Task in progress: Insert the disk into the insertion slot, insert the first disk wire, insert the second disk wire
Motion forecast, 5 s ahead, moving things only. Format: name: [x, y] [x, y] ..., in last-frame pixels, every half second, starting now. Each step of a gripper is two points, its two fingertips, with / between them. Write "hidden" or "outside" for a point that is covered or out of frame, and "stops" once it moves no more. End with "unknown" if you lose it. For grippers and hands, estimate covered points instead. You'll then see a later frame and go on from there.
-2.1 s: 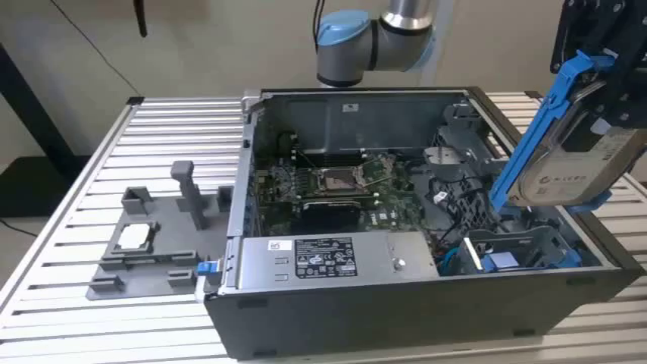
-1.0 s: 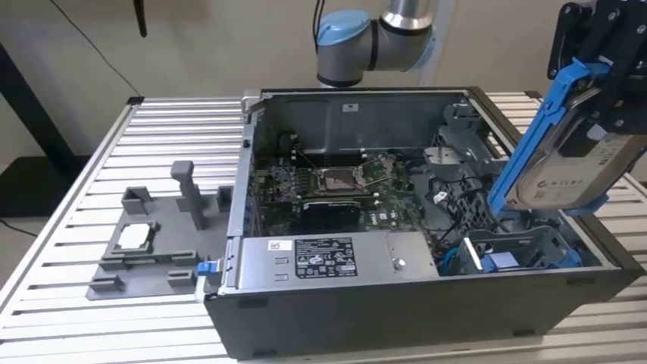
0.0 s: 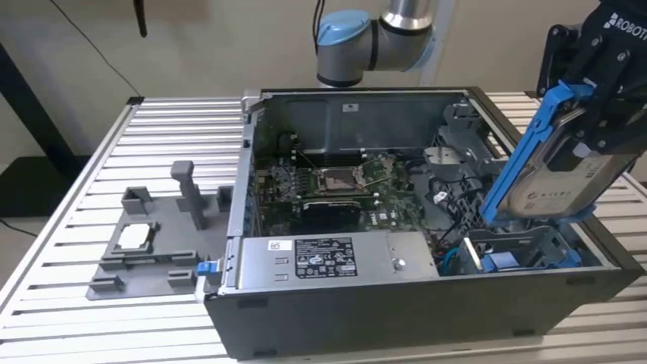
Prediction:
hard disk in blue caddy: [570, 157] [566, 162] [562, 168] [558, 175] [554, 181] [552, 185] [551, 187] [550, 190] [548, 192] [547, 195] [543, 202]
gripper: [543, 152]/[557, 168] [538, 158]/[552, 174] [534, 164]/[548, 180] [530, 170]/[543, 186] [526, 176]/[539, 193] [524, 181]/[537, 198] [525, 184]/[537, 200] [524, 186]/[536, 203] [523, 189]/[535, 205] [522, 192]/[534, 208] [518, 198]/[530, 214]

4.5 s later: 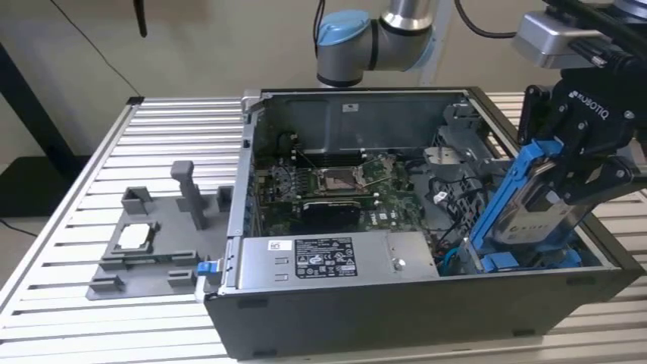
hard disk in blue caddy: [547, 195] [543, 202] [540, 208] [538, 212] [536, 217] [532, 223] [519, 242] [507, 257] [498, 269] stops
gripper: [522, 192]/[534, 208] [518, 198]/[530, 214] [514, 203]/[526, 220] [511, 208]/[522, 225] [509, 212]/[519, 228] [508, 212]/[519, 228] [505, 206]/[523, 233] [508, 202]/[525, 229] [510, 196]/[527, 222] [515, 190]/[533, 215] [518, 183]/[536, 207]

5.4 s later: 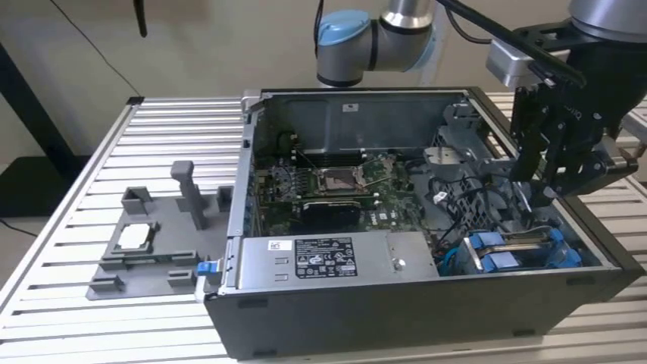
gripper: [518, 180]/[536, 204] [525, 179]/[543, 203] [534, 177]/[553, 201] [534, 177]/[553, 201] [533, 178]/[552, 201] [530, 176]/[547, 195] [535, 183]/[541, 189] [536, 183]/[540, 189] [528, 186]/[533, 191] [530, 196]/[535, 202] [533, 209]/[538, 215]

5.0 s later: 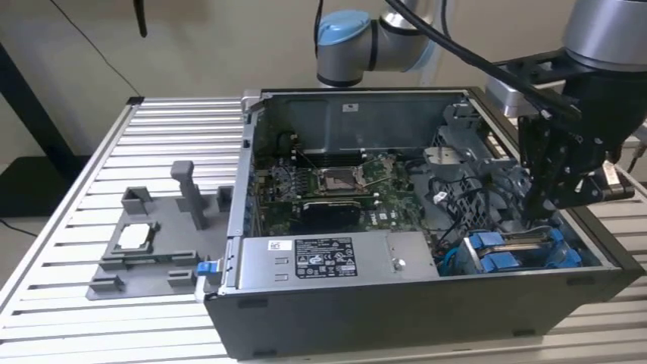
gripper: [533, 209]/[538, 215] [527, 214]/[532, 220] [529, 214]/[534, 221] [526, 216]/[530, 222] [531, 216]/[535, 223] [536, 217]/[540, 224] [536, 217]/[540, 223] [535, 217]/[539, 224] [533, 221]/[537, 227] stops

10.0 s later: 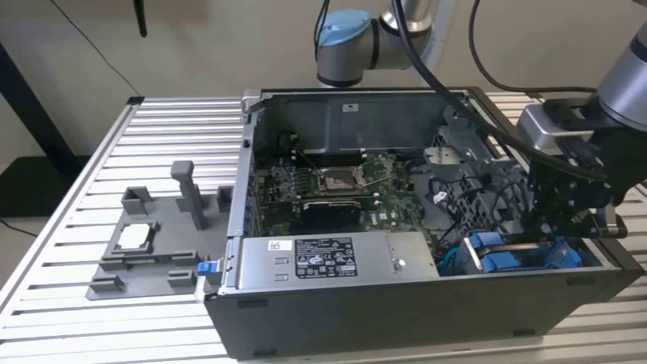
gripper: [529, 229]/[532, 236] [528, 230]/[532, 236] [528, 226]/[534, 238] [536, 215]/[542, 227] [543, 204]/[550, 216] [540, 202]/[547, 214] [532, 193]/[538, 205] [529, 185]/[536, 196] [527, 178]/[534, 189] [522, 174]/[528, 185] [518, 173]/[524, 184]

